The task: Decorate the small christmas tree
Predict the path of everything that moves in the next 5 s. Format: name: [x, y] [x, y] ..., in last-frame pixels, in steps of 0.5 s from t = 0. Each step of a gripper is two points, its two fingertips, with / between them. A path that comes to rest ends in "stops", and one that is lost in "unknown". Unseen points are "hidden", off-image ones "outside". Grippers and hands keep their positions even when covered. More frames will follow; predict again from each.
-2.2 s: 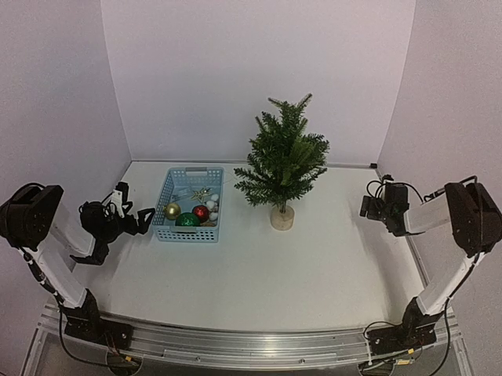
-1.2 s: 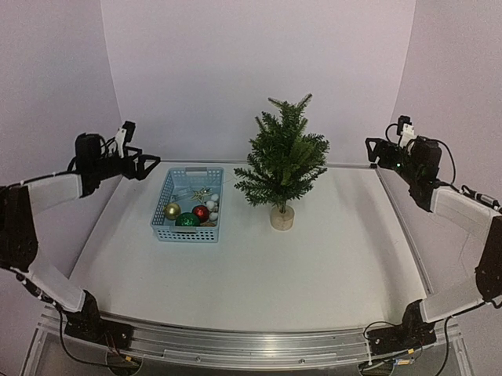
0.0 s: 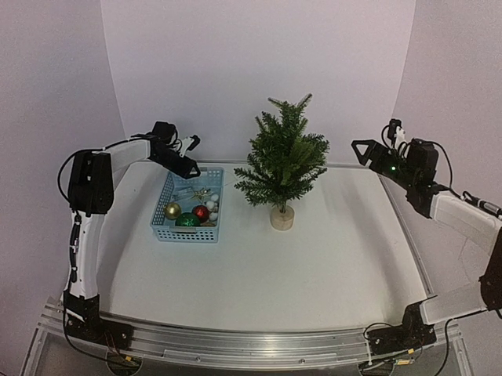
wire string lights with clear battery box: [191, 193] [191, 193] [191, 193] [191, 193] [191, 193] [191, 192] [191, 176] [191, 157] [184, 139] [182, 136] [182, 144]
robot's left gripper: [188, 169]/[199, 175] [184, 169]/[194, 173] [184, 183]/[193, 185] [193, 174]/[196, 175] [195, 181]/[198, 182] [195, 187]/[195, 187] [189, 148]/[189, 148] [186, 114]/[186, 114] [174, 69]/[174, 69] [169, 64]/[169, 64] [169, 63]/[169, 63]
robot's right gripper: [354, 143]/[369, 151] [351, 147]/[367, 155] [350, 148]/[366, 155] [352, 146]/[368, 154] [358, 144]/[375, 151] [359, 143]/[376, 151] [361, 140]/[378, 148] [357, 109]/[373, 116] [243, 70]/[261, 73] [175, 157]/[198, 157] [178, 155]/[182, 155]

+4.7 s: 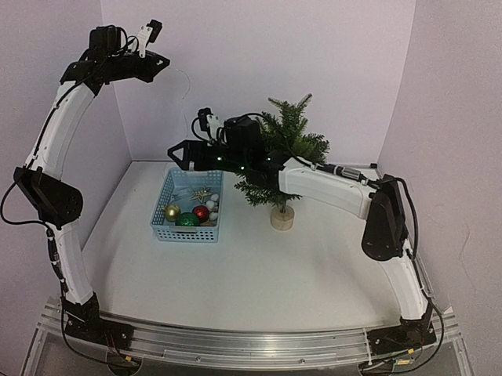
wire string lights with clear battery box: [180, 136] [182, 148] [186, 156] [195, 146] [196, 140] [197, 139] [196, 131] [210, 124] [245, 133] [268, 139] [267, 142]
gold ball ornament: [172, 212] [174, 211] [179, 208] [187, 205] [175, 211] [169, 219] [169, 218] [170, 215] stops
robot's left gripper: [169, 63]/[169, 63] [169, 63]/[169, 63] [157, 92]/[173, 95] [170, 133]/[174, 141] [194, 157]/[194, 168] [199, 150]/[201, 156] [198, 133]/[198, 133] [216, 132]/[216, 132] [258, 176]/[258, 176] [271, 173]/[271, 173] [267, 172]/[268, 173]
robot's right gripper: [172, 152]/[195, 153] [180, 155]/[180, 155] [181, 127]/[181, 127] [189, 101]/[189, 101] [191, 86]/[191, 86] [190, 83]/[190, 83] [191, 67]/[191, 67] [206, 39]/[206, 39] [245, 40]/[245, 40] [262, 55]/[262, 55] [253, 67]/[253, 67]

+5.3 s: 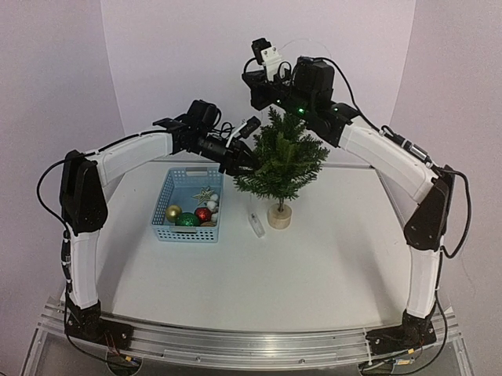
wire string lights with clear battery box: [261, 144] [259, 138] [256, 132] [255, 137] [255, 143] [254, 150] [257, 161] [257, 165] [257, 166] stops
robot's left gripper: [261, 165]/[262, 171] [252, 126]/[252, 136] [257, 102]/[259, 108] [258, 94]/[258, 94] [251, 85]/[251, 85] [255, 99]/[255, 99] [264, 126]/[264, 126] [269, 136]/[269, 136] stops
robot's right gripper: [246, 77]/[246, 77] [247, 60]/[247, 60] [240, 64]/[240, 64] [243, 70]/[250, 69] [276, 51]/[301, 56] [321, 67]/[341, 79] [310, 113]/[319, 128] [286, 103]/[290, 119] [277, 112]/[281, 121] [279, 113]/[279, 113] [287, 119]/[287, 119]

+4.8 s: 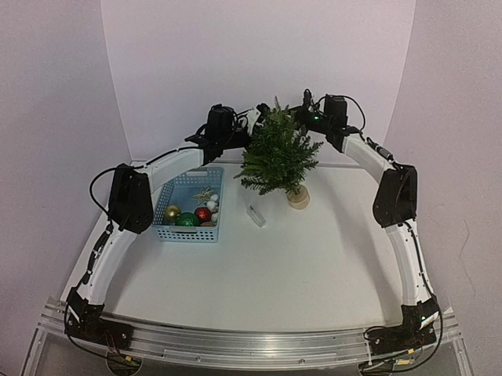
wire string lights with clear battery box: [259, 169] [262, 168] [281, 158] [291, 161] [291, 161] [290, 161] [289, 161] [289, 161] [283, 161] [269, 161] [266, 163]
small christmas tree with wooden base: [281, 154] [284, 154] [305, 150] [301, 150] [306, 151] [303, 150] [300, 149] [299, 149] [292, 152] [278, 157] [275, 158]
robot's left gripper: [271, 136]/[271, 136] [270, 133]/[273, 135] [268, 121]/[278, 132] [276, 111]/[283, 126] [283, 117]/[289, 133] [282, 120]/[282, 136] [283, 124]/[287, 139] [284, 132]/[286, 137] [280, 131]/[280, 131] [262, 134]/[262, 134] [259, 135]/[259, 136]
robot's right gripper: [281, 115]/[281, 115] [293, 119]/[293, 119] [317, 119]/[317, 119] [316, 118]/[316, 118] [317, 118]/[317, 118] [317, 118]/[317, 118] [317, 115]/[317, 115] [316, 116]/[316, 116] [311, 118]/[311, 118] [308, 129]/[308, 129] [308, 135]/[309, 136]

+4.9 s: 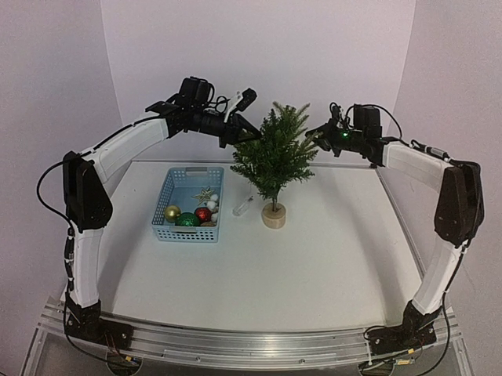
robot's right gripper: [309, 135]/[309, 135] [313, 136]/[320, 145] [331, 142]/[341, 157] [305, 167]/[314, 178] [287, 157]/[294, 167] [290, 165]/[290, 165] [328, 154]/[328, 154] [333, 161]/[333, 161] [292, 163]/[292, 163] [275, 155]/[275, 155] [271, 150]/[271, 150]

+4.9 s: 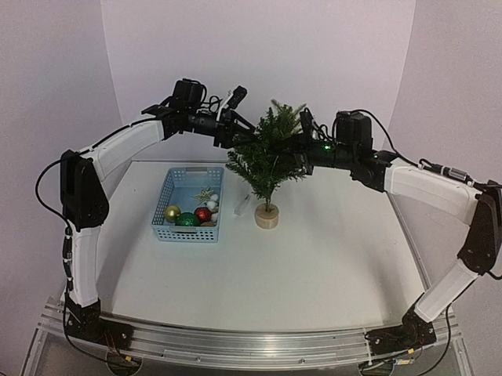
robot's left gripper: [254, 130]/[255, 139] [250, 114]/[252, 122] [265, 165]/[266, 174] [269, 166]/[269, 169] [264, 149]/[264, 149] [251, 147]/[251, 147] [249, 171]/[249, 171] [253, 175]/[254, 176] [248, 164]/[254, 178] [231, 153]/[236, 176] [209, 133]/[211, 150]
robot's right gripper: [270, 149]/[270, 149] [272, 146]/[272, 146] [268, 143]/[268, 143] [267, 140]/[267, 140] [267, 141]/[268, 145] [273, 146]/[279, 156] [276, 150]/[284, 162] [278, 146]/[288, 160] [278, 140]/[290, 156] [284, 125]/[298, 142] [283, 126]/[298, 142]

